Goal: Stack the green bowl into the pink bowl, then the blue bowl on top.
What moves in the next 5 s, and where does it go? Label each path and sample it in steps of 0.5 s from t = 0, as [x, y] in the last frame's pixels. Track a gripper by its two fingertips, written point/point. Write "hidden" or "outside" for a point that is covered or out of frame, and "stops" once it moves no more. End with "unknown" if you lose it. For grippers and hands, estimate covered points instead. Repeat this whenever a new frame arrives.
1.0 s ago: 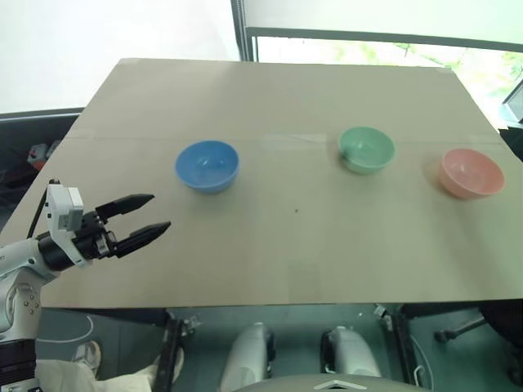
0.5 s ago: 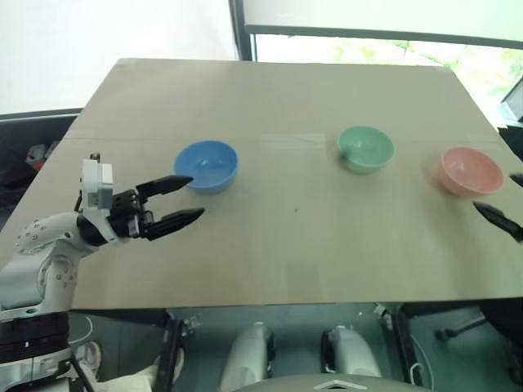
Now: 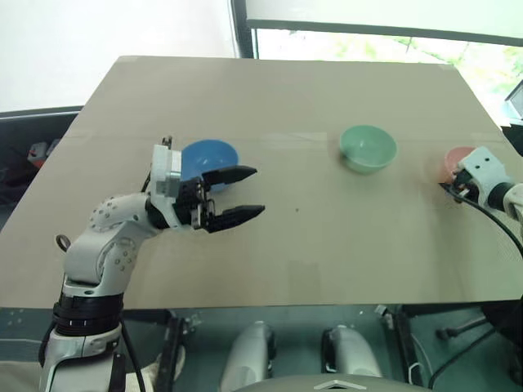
pink bowl: [472, 173] [431, 176] [338, 207] [331, 206] [337, 206] stops
green bowl: [367, 149] [367, 149] [367, 149] [362, 148] [359, 145] [362, 142] [349, 177] [344, 194] [341, 204] stops
blue bowl: [207, 166] [207, 166] [207, 166] [207, 166] [207, 166] [207, 166] [205, 166] [203, 165] [213, 164] [275, 169] [336, 175]
left gripper: [257, 170]/[265, 207] [253, 180]/[266, 212] [249, 180]/[261, 212] [250, 182]/[264, 213] [245, 183]/[261, 212] [239, 181]/[257, 208] [232, 179]/[249, 201] [224, 178]/[238, 193] [230, 176]/[240, 185] [279, 186]/[285, 197] [327, 196]/[331, 208]
right gripper: [454, 172]/[439, 184] [418, 191]/[407, 197] [333, 212]/[324, 235] [376, 154]/[364, 180] [368, 154]/[358, 176] [355, 165]/[345, 177] [343, 183]/[332, 203] [342, 170]/[325, 204] [352, 167]/[330, 209] [396, 185]/[364, 222] [439, 203]/[398, 236]

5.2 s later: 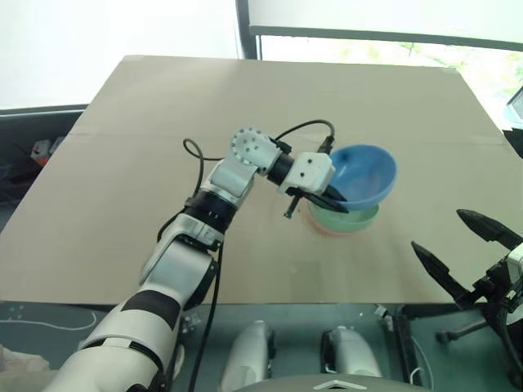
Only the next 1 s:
blue bowl: [360, 177] [350, 187] [342, 194]
left gripper: [346, 200]/[349, 212] [310, 186]/[316, 205] [269, 165]/[280, 193]
right gripper: [457, 211]/[411, 242] [454, 205]/[413, 238] [457, 197]/[418, 229]

